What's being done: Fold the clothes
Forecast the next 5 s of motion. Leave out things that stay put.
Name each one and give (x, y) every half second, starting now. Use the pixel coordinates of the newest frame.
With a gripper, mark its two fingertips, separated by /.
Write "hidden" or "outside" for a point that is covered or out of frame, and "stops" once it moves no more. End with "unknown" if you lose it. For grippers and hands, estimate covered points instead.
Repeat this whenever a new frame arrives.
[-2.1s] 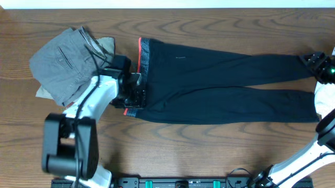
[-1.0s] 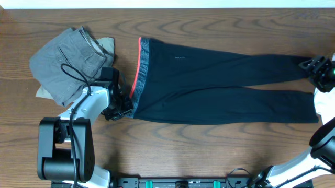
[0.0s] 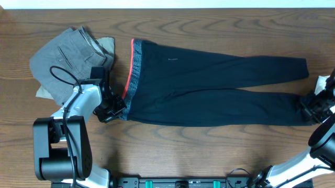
robot's left gripper: (121, 114)/(121, 114) (121, 114)/(121, 114) (121, 114)/(121, 114) (121, 114)/(121, 114) (121, 114)/(121, 114) (121, 114)/(121, 114) (118, 116)/(118, 116) (112, 101)/(112, 101) (115, 97)/(115, 97) stops
robot's right gripper: (298, 114)/(307, 123) (309, 125)/(315, 134) (307, 117)/(312, 126) (314, 114)/(319, 124) (310, 119)/(314, 128) (313, 122)/(313, 123) outside outside (310, 100)/(313, 110) (301, 123)/(305, 133) (296, 133)/(302, 143)

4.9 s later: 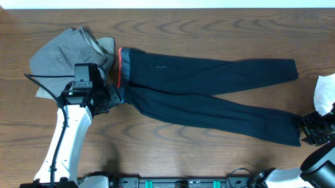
dark navy leggings with red waistband trim: (206, 91) (206, 91) (206, 91) (206, 91) (204, 82) (205, 76) (204, 74) stops
robot's left gripper: (115, 97)/(115, 97) (115, 97)/(115, 97) (115, 97)/(115, 96) (115, 97)/(115, 97) (113, 91)/(114, 91) (114, 72)/(115, 72) (117, 63)/(118, 63) (115, 61)/(116, 60) (112, 66)/(122, 62) (131, 78)/(131, 78) (133, 87)/(133, 87)
robot's right gripper: (298, 131)/(303, 140) (293, 140)/(299, 150) (296, 141)/(297, 145) (303, 138)/(303, 138) (327, 98)/(327, 98) (311, 61)/(311, 61) (304, 55)/(304, 55) (301, 51)/(303, 60) (290, 57)/(293, 64) (236, 62)/(236, 62) (208, 78)/(208, 78)

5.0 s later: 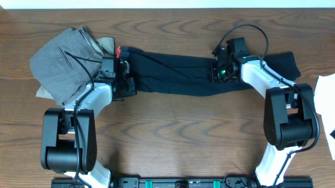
robot's right gripper: (208, 78)/(208, 78) (197, 83)/(203, 80) (191, 84)/(197, 77) (195, 79)/(197, 76) (195, 69)/(195, 69) (195, 82)/(198, 79) (196, 78)/(196, 78) (199, 71)/(200, 70) (196, 82)/(199, 77) (197, 78)/(197, 78) (199, 68)/(199, 68)

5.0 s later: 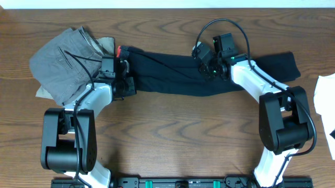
robot's right gripper: (199, 68)/(199, 68) (194, 82)/(198, 77) (197, 81)/(198, 79) (199, 71)/(199, 71) (199, 66)/(201, 65) (193, 79)/(195, 75) (196, 74)/(196, 74) (195, 61)/(195, 61) (197, 54)/(201, 51) (257, 63)/(266, 66) (278, 65)/(289, 72)

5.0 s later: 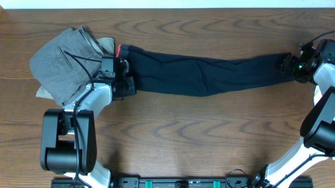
dark navy leggings with red waistband trim: (203, 74) (203, 74) (203, 74) (203, 74) (203, 74) (210, 73) (223, 73) (218, 72) (205, 72) (199, 75) (199, 75)
robot's left gripper: (130, 86)/(135, 85) (121, 67)/(126, 67) (128, 82)/(128, 82) (128, 82)/(129, 82) (128, 82)/(129, 82) (128, 83)/(131, 83) (118, 76)/(131, 74) (117, 74)/(131, 72) (102, 77)/(116, 73) (101, 77)/(116, 73) (125, 69)/(140, 66)
robot's right gripper: (278, 65)/(289, 72) (274, 63)/(284, 69) (281, 69)/(294, 78) (287, 69)/(299, 78) (286, 74)/(286, 74) (324, 53)/(324, 53) (317, 46)/(317, 46) (259, 46)/(259, 46) (191, 58)/(191, 58) (179, 70)/(185, 64) (192, 60)/(200, 53)

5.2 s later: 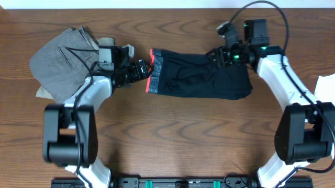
dark navy leggings with red waistband trim: (198, 76) (200, 76) (188, 80) (182, 81) (180, 79) (184, 78) stops
robot's left gripper: (138, 72)/(153, 67) (153, 75)/(166, 72) (156, 83)/(156, 83) (133, 61)/(134, 61) (171, 76)/(172, 76) (178, 74)/(195, 79) (165, 78)/(169, 78) (147, 72)/(147, 72) (176, 67)/(176, 67) (191, 71)/(194, 72) (158, 44)/(174, 47)
robot's right gripper: (206, 55)/(216, 51) (215, 53)/(225, 50) (215, 54)/(224, 51) (216, 50)/(226, 46) (216, 50)/(226, 46) (216, 50)/(226, 46) (215, 51)/(226, 47) (215, 51)/(226, 47) (216, 51)/(226, 47) (215, 52)/(226, 48) (195, 61)/(206, 55)

